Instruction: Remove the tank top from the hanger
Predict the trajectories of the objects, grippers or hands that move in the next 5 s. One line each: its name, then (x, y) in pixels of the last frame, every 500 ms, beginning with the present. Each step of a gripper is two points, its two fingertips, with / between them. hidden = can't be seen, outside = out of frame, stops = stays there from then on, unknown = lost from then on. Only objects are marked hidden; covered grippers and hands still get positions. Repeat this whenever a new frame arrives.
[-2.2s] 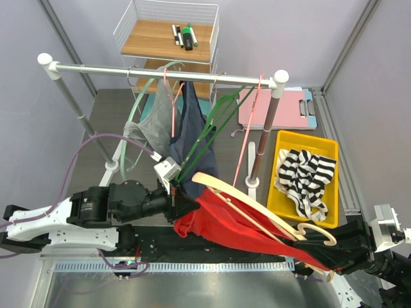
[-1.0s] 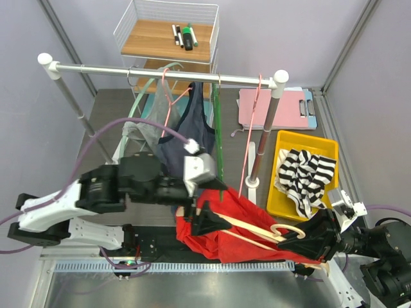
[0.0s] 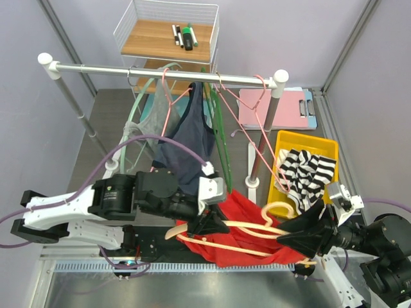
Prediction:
red tank top: (234, 232) (231, 228) (231, 230) (231, 230) (231, 230) (231, 230) (230, 231) (229, 231) (237, 224) (252, 208) (269, 187)
beige plastic hanger: (241, 234) (225, 207) (219, 199) (204, 192) (193, 187) (199, 188) (189, 187) stops
navy tank top: (189, 153) (189, 153) (189, 153) (189, 153) (189, 153) (189, 153) (189, 153) (189, 153) (190, 156) (194, 164) (202, 174)
robot's left gripper: (228, 223)/(228, 227) (201, 203)/(202, 207) (191, 194)/(192, 197) (139, 186)/(139, 189) (157, 193)/(157, 196) (163, 194)/(163, 197) (150, 193)/(150, 196) stops
robot's right gripper: (278, 238)/(277, 225) (279, 215)/(291, 200) (288, 207)/(306, 201) (274, 206)/(292, 205) (252, 202)/(265, 203) (234, 217)/(249, 213) (219, 229)/(237, 219) (225, 225)/(230, 222) (237, 208)/(237, 208) (266, 185)/(266, 185) (290, 162)/(290, 162)

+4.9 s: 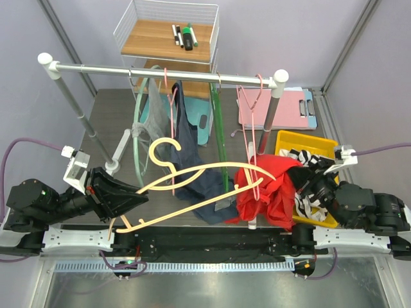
red tank top: (268, 189) (275, 180) (273, 188) (287, 173) (303, 151) (313, 148) (305, 163) (297, 177) stops
beige plastic hanger: (188, 186) (191, 187) (192, 188) (190, 189) (185, 190) (182, 188) (177, 186) (172, 184) (165, 178) (147, 172) (126, 147)
navy tank top: (200, 173) (208, 180) stops
robot's left gripper: (149, 193)/(149, 196) (152, 194)/(152, 197) (154, 194)/(155, 197) (152, 195)/(153, 198) (146, 195)/(146, 198) (145, 196)/(145, 199) (142, 195)/(143, 198) (132, 193)/(132, 196) (125, 188)/(125, 191) (104, 185)/(104, 188) (87, 163)/(87, 165)
robot's right gripper: (286, 166)/(287, 166) (283, 155)/(284, 155) (282, 156)/(283, 156) (308, 136)/(309, 137) (336, 118)/(337, 118) (347, 124)/(348, 125) (315, 152)/(315, 153) (325, 169)/(326, 170) (318, 161)/(329, 170) (307, 154)/(328, 168) (303, 155)/(325, 167)

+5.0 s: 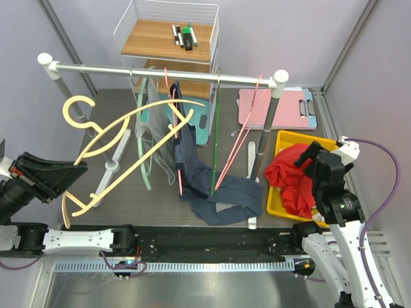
beige plastic hanger: (125, 146) (143, 141) (146, 128) (173, 128) (183, 123) (207, 126) (230, 126) (221, 122) (234, 135) (237, 131) (239, 130)
dark green hanger: (216, 130) (223, 130) (210, 128) (217, 129) (213, 126) (221, 130) (241, 131) (236, 132) (248, 133) (251, 132) (253, 131)
bare pink wire hanger: (243, 128) (245, 128) (247, 128) (251, 129) (240, 128) (243, 126) (249, 128) (240, 131) (257, 131) (261, 130) (263, 130)
robot's left gripper: (87, 163)/(87, 165) (108, 153)/(109, 154) (122, 139)/(125, 140) (152, 133)/(155, 134) (165, 124)/(168, 124) (186, 129)/(189, 130) (217, 130)/(220, 131) (204, 137)/(224, 144) (160, 129)/(179, 135) (177, 125)/(195, 129) (164, 124)/(180, 127)
robot's right gripper: (303, 155)/(325, 167) (300, 154)/(322, 166) (300, 154)/(321, 166) (299, 153)/(321, 165) (299, 153)/(320, 164) (299, 152)/(320, 164) (288, 151)/(309, 160) (287, 154)/(306, 157) (272, 168)/(287, 163) (271, 171)/(284, 165) (271, 150)/(283, 145)

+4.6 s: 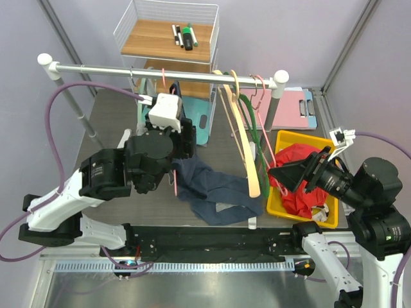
beige plastic hanger: (238, 130) (239, 129) (240, 128) (242, 128) (239, 127) (231, 132) (229, 132) (229, 132) (220, 128) (217, 127) (211, 125)
navy tank top: (208, 180) (208, 180) (208, 180) (208, 180) (207, 179) (204, 175) (195, 169) (184, 183) (188, 201) (195, 204) (195, 203)
pink wire hanger: (173, 127) (174, 127) (175, 127) (173, 127) (171, 126) (167, 125) (153, 127) (138, 153) (154, 179) (168, 190) (168, 189)
dark green hanger: (252, 132) (254, 131) (255, 130) (254, 130) (253, 130) (252, 132) (247, 133) (243, 132) (237, 131) (236, 128) (230, 127)
bare pink wire hanger: (263, 130) (263, 129) (263, 128) (261, 128) (260, 129) (258, 131) (254, 132) (245, 131) (246, 131) (247, 128) (239, 125)
robot's left gripper: (174, 125)/(191, 128) (161, 124)/(178, 126) (171, 126)/(184, 129) (168, 129)/(180, 131) (173, 130)/(174, 130) (170, 123)/(171, 124) (154, 129)/(154, 129) (135, 155)/(135, 155) (151, 187)/(151, 187) (164, 196)/(165, 197) (165, 194)/(166, 195)
robot's right gripper: (270, 169)/(283, 164) (271, 141)/(283, 135) (259, 152)/(265, 141) (255, 155)/(260, 144) (261, 158)/(271, 142) (280, 161)/(293, 145) (276, 164)/(291, 152) (274, 171)/(289, 162) (263, 183)/(278, 179) (237, 184)/(248, 185) (222, 184)/(230, 183)

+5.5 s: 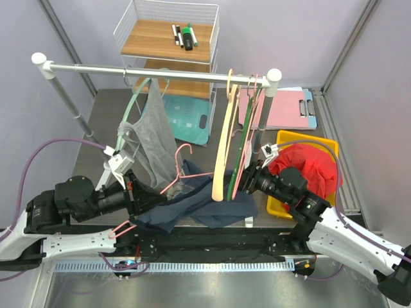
beige plastic hanger: (225, 133) (230, 128) (235, 128) (242, 123) (237, 126) (240, 126) (231, 130) (223, 131) (219, 128) (216, 122) (214, 116)
navy tank top: (196, 201) (196, 201) (196, 203) (195, 204) (201, 205) (208, 205) (211, 207) (213, 209) (216, 209) (218, 210) (220, 210)
pink wire hanger: (172, 190) (171, 189) (167, 187) (168, 192) (178, 208) (207, 221) (225, 228) (233, 230) (239, 227) (247, 222) (254, 218)
dark green hanger: (244, 135) (241, 130) (254, 132) (253, 127) (255, 133) (241, 124) (242, 130) (238, 130) (237, 129) (236, 126) (235, 123)
bare pink wire hanger: (249, 132) (251, 130) (258, 130) (258, 127) (258, 129) (255, 128) (249, 130) (243, 130) (240, 130) (240, 128) (240, 126)
robot's left gripper: (167, 196)/(168, 196) (165, 195)/(166, 195) (161, 194)/(161, 195) (160, 200)/(160, 200) (162, 216)/(162, 217) (192, 226)/(192, 227) (208, 228)/(208, 229) (215, 229)/(215, 229) (218, 225)/(218, 226) (229, 219)/(229, 220) (206, 198)/(204, 222)
robot's right gripper: (225, 177)/(228, 176) (238, 178)/(239, 178) (244, 188)/(245, 188) (250, 196)/(260, 193) (279, 197)/(287, 187) (283, 221)/(284, 203) (271, 230)/(269, 212) (275, 231)/(272, 214) (280, 237)/(275, 219) (272, 225)/(271, 224) (274, 224)/(274, 223)

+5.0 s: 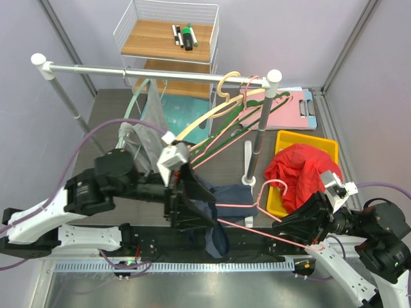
beige plastic hanger: (215, 116) (212, 118) (210, 120) (210, 118) (211, 120) (212, 120) (219, 115) (210, 122) (221, 123) (222, 131) (230, 130)
navy tank top: (220, 210) (221, 209) (222, 207) (223, 208) (218, 202) (214, 199) (217, 205) stops
pink wire hanger: (254, 218) (259, 215) (264, 212) (265, 212) (280, 212) (293, 214) (294, 218) (276, 236) (253, 242) (243, 226) (215, 221)
dark green hanger: (235, 123) (234, 124) (233, 126) (235, 126) (237, 126) (239, 125) (241, 122) (233, 127) (237, 132) (240, 133) (244, 131)
bare pink wire hanger: (240, 126) (239, 126) (238, 127) (240, 127) (242, 127) (242, 127) (240, 126) (239, 129) (241, 131) (247, 131) (254, 130)
robot's left gripper: (215, 201)/(214, 222) (176, 196)/(174, 221) (196, 196)/(200, 217) (208, 194)/(212, 204) (200, 192)/(200, 192) (193, 181)/(193, 181) (200, 176)/(215, 187) (180, 192)/(183, 217) (199, 206)/(199, 233) (201, 225)/(198, 243) (183, 230)/(183, 230)
robot's right gripper: (273, 224)/(273, 223) (281, 220)/(280, 220) (289, 221)/(289, 220) (290, 221)/(290, 220) (294, 220)/(294, 219) (325, 233)/(325, 233) (318, 232)/(318, 232) (299, 245)/(299, 244) (276, 245)/(276, 244) (263, 227)/(263, 227) (259, 221)/(254, 208)

